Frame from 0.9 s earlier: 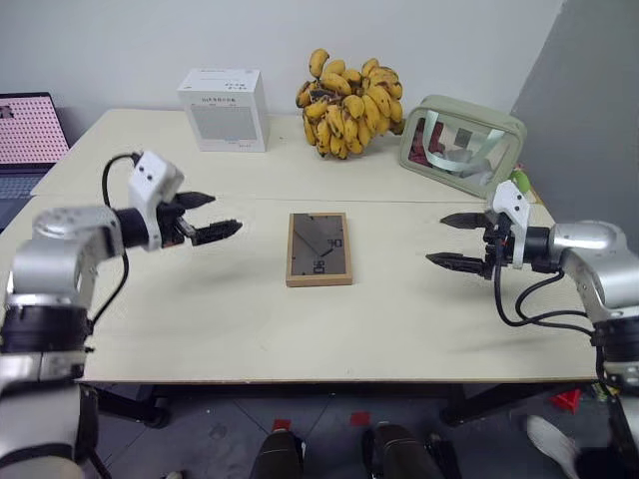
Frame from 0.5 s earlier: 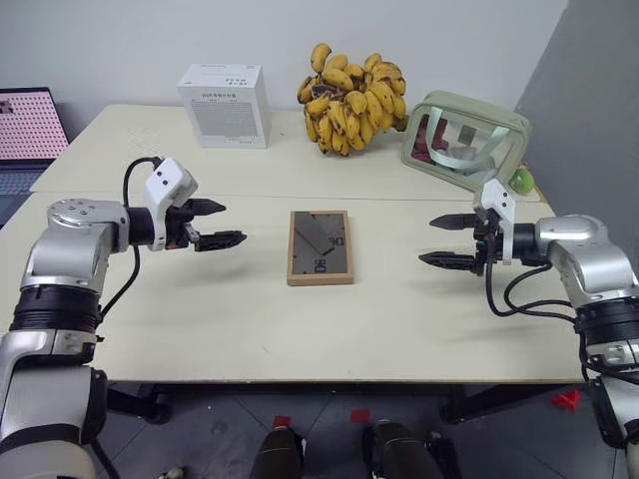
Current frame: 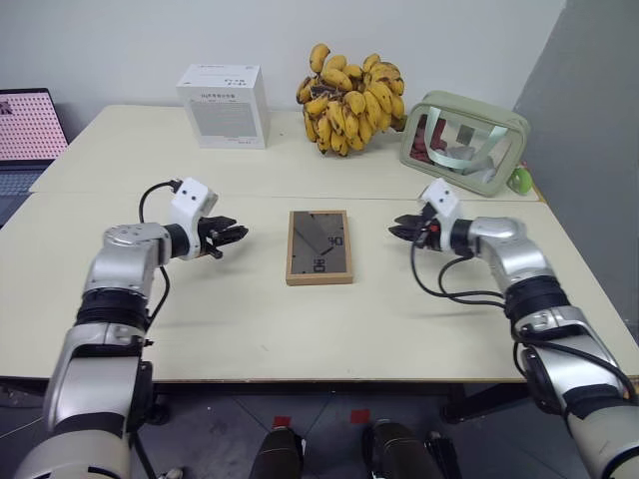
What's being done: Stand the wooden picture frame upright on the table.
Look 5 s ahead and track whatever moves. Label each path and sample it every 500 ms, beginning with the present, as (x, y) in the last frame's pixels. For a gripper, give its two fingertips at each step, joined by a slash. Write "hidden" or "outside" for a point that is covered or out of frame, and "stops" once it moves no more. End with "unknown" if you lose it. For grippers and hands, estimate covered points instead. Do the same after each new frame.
wooden picture frame: (318, 249) (323, 267) (324, 290) (319, 293) (317, 296) (319, 307) (323, 296) (308, 267) (302, 254) (314, 270) (331, 278)
left gripper: (237, 222)/(249, 231) (268, 259)/(275, 265) (285, 294)/(289, 296) (286, 305)/(291, 302) (291, 312)/(297, 305) (318, 316)/(324, 308) (316, 314)/(321, 306) (301, 288)/(305, 281) (292, 274)/(296, 268) (298, 282)/(302, 277) (308, 285)/(314, 279)
right gripper: (394, 220)/(388, 230) (373, 253)/(369, 259) (360, 285)/(358, 288) (362, 275)/(360, 278) (355, 270)/(353, 273) (340, 272)/(338, 276) (357, 264)/(355, 268) (324, 231)/(317, 257) (305, 225)/(300, 265) (325, 247)/(323, 301) (355, 213)/(350, 258)

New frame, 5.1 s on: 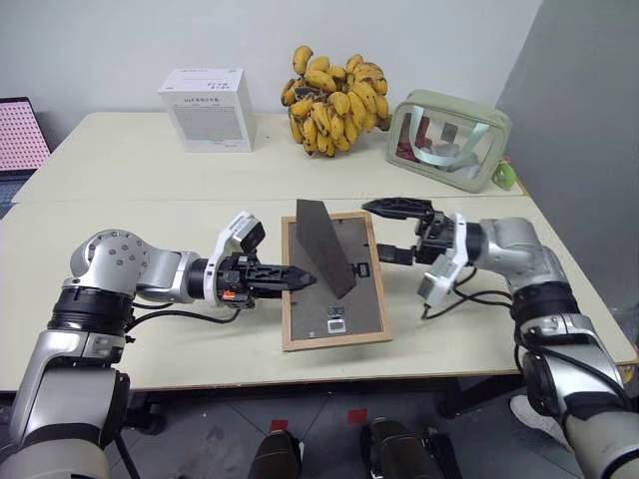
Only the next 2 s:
wooden picture frame: (334, 279) (343, 281) (363, 265) (324, 177) (310, 235)
left gripper: (310, 285)/(316, 279) (318, 289)/(324, 283) (286, 269)/(289, 252) (259, 228)/(289, 249) (259, 256)/(290, 282)
right gripper: (361, 207)/(355, 249) (345, 238)/(348, 249) (372, 228)/(372, 237) (330, 206)/(324, 217) (319, 254)/(313, 263)

